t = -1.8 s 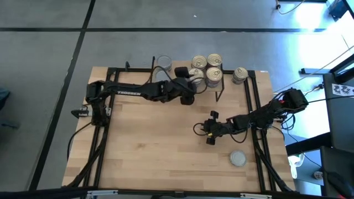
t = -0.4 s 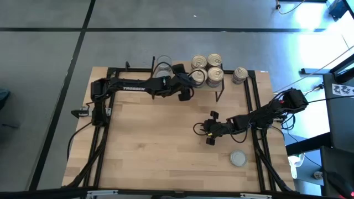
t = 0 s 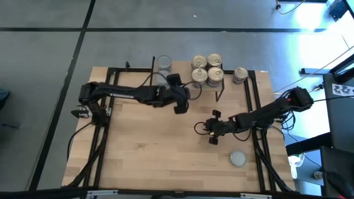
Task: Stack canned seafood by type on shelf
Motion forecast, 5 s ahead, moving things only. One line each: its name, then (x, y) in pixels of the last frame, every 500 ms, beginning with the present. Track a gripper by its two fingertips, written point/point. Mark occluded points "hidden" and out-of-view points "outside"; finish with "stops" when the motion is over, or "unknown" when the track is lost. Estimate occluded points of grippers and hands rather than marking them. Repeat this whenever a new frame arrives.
robot's left gripper: (186, 83)/(188, 94) (179, 111)/(181, 121) (174, 126)/(176, 136) (173, 124)/(175, 134) (173, 124)/(175, 134) (173, 124)/(175, 134) (173, 124)/(175, 134) (173, 124)/(175, 134) (173, 124)/(175, 134) (174, 123)/(176, 133) (174, 122)/(177, 132)
robot's right gripper: (203, 129)/(203, 126) (215, 129)/(215, 126) (231, 122)/(232, 119) (239, 123)/(241, 121) (241, 123)/(243, 121) (227, 124)/(228, 121) (208, 127)/(209, 124) (191, 130)/(192, 126) (195, 127)/(196, 123) stops

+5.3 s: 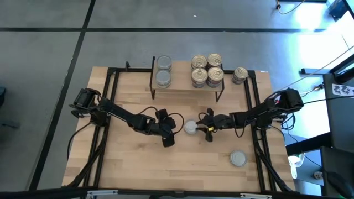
robot's left gripper: (175, 122)/(177, 132) (175, 122)/(178, 132) (179, 122)/(180, 132) (185, 125)/(183, 134) (189, 123)/(186, 131) (192, 124)/(188, 131) (192, 125)/(187, 132) (191, 124)/(186, 131) (190, 121)/(186, 128) stops
robot's right gripper: (195, 128)/(196, 123) (197, 128)/(197, 124) (197, 128)/(198, 124) (198, 128)/(198, 124) (199, 127)/(199, 123) (199, 127)/(199, 123) (199, 127)/(200, 123) (200, 125)/(200, 121) (199, 124)/(200, 120) stops

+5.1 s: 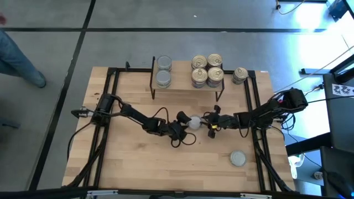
short silver can: (195, 122) (195, 121) (195, 121) (194, 122) (192, 119) (185, 93) hidden hidden hidden hidden hidden
robot's left gripper: (190, 121)/(186, 127) (192, 120)/(187, 127) (194, 120)/(190, 125) (194, 123)/(192, 126) (193, 122)/(192, 126) (183, 97)/(185, 102) (181, 75)/(182, 80) (182, 67)/(183, 72) (179, 67)/(180, 72) (180, 68)/(181, 73) (183, 66)/(184, 71)
robot's right gripper: (201, 122)/(202, 118) (202, 121)/(203, 118) (202, 122)/(203, 118) (201, 121)/(202, 117) (205, 118)/(206, 114) (207, 117)/(208, 113) stops

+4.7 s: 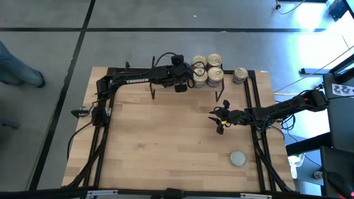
short silver can: (238, 159) (238, 159) (238, 159) (238, 159) (238, 159) (238, 159) (238, 159) (238, 159) (238, 159) (238, 159) (225, 156)
robot's left gripper: (183, 69)/(184, 73) (183, 65)/(184, 72) (183, 66)/(184, 76) (183, 65)/(185, 75) (182, 66)/(184, 76) (181, 64)/(183, 73) (186, 89)/(188, 100) (184, 132)/(183, 143) (179, 144)/(179, 155) stops
robot's right gripper: (208, 117)/(209, 113) (208, 117)/(209, 113) (208, 117)/(209, 113) (208, 117)/(209, 113) (208, 117)/(209, 113) (208, 117)/(209, 113) (207, 118)/(208, 113) (207, 132)/(207, 128) (230, 157)/(230, 153) (241, 165)/(242, 161) (225, 162)/(226, 157)

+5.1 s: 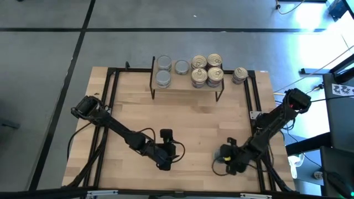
short silver can: (221, 155) (199, 142) (193, 138) (193, 138) (194, 138) (193, 138) (193, 138) (193, 138) (197, 133) (195, 130) (192, 130)
robot's left gripper: (179, 143)/(179, 155) (180, 143)/(179, 154) (181, 139)/(181, 150) (183, 131)/(184, 142) (183, 129)/(185, 140) (183, 129)/(185, 140) (183, 129)/(185, 140) (184, 130)/(185, 140) (184, 130)/(184, 141) (184, 126)/(185, 137) (183, 125)/(184, 135)
robot's right gripper: (221, 160)/(222, 155) (200, 146)/(200, 142) (203, 140)/(203, 136) (200, 135)/(200, 131) stops

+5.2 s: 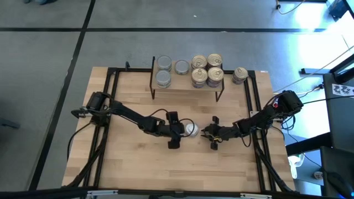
short silver can: (191, 130) (191, 129) (193, 128) (195, 130) (198, 130) stops
robot's left gripper: (182, 124)/(183, 135) (180, 125)/(181, 135) (181, 124)/(182, 134) (183, 125)/(185, 135) (186, 125)/(188, 135) (192, 126)/(193, 136) (193, 125)/(194, 135) (193, 125)/(194, 135) (193, 125)/(194, 135) (195, 127)/(195, 137) (195, 128)/(193, 137)
robot's right gripper: (201, 135)/(201, 131) (196, 130)/(196, 126) (200, 130)/(200, 126) (200, 136)/(200, 130) (203, 137)/(203, 125) (207, 135)/(207, 123) (202, 136)/(203, 125) (199, 137)/(201, 124) (197, 136)/(199, 123) (199, 137)/(202, 126) (198, 138)/(201, 128)

